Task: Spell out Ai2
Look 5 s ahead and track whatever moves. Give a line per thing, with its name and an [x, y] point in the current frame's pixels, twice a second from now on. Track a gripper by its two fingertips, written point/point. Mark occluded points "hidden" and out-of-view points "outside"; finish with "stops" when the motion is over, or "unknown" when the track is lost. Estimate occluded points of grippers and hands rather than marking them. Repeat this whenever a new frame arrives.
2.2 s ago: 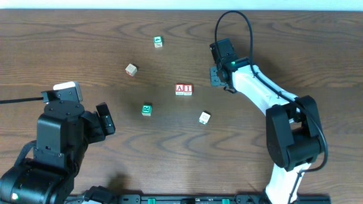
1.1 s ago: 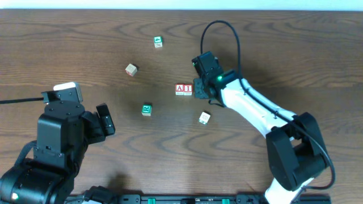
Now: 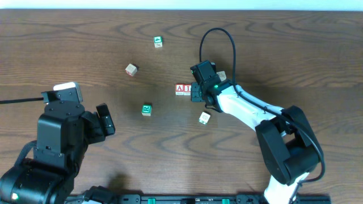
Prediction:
robot's right gripper: [198, 91]/[204, 91] [197, 93]/[203, 93] [195, 91]/[204, 92] [196, 89]/[204, 89] [199, 84]/[208, 84] [211, 85]/[216, 85] [213, 91]/[213, 91] [210, 87]/[212, 87] [208, 86]/[212, 86] [205, 86]/[211, 86] [204, 85]/[212, 85]

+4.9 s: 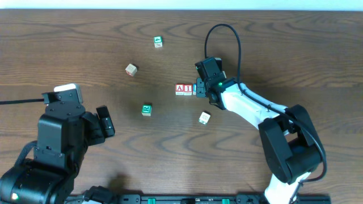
robot's left gripper: [66, 115]/[104, 108] [66, 115]/[104, 108] [66, 115]/[104, 108] [77, 103]/[115, 102] [67, 123]/[110, 138] [56, 152]/[101, 170] [102, 104]/[135, 114] [109, 109]/[138, 117] [113, 121]/[139, 122] [106, 132]/[128, 123] [102, 125]/[124, 116]
robot's right gripper: [204, 85]/[212, 85] [203, 85]/[213, 85] [204, 82]/[215, 82] [225, 49]/[258, 48] [274, 94]/[318, 92] [277, 147]/[315, 140] [237, 117]/[268, 108] [228, 126]/[256, 117] [228, 130]/[255, 123] [228, 130]/[255, 123] [240, 123]/[268, 120]

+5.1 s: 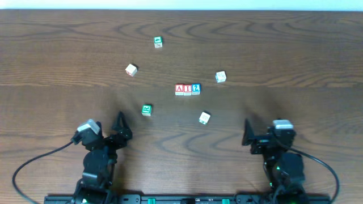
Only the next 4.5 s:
robot's left gripper: [98, 122]/[120, 113] [85, 121]/[105, 110] [85, 121]/[105, 110] [78, 120]/[106, 112] stops
robot's right gripper: [249, 119]/[278, 119] [270, 115]/[300, 120] stops

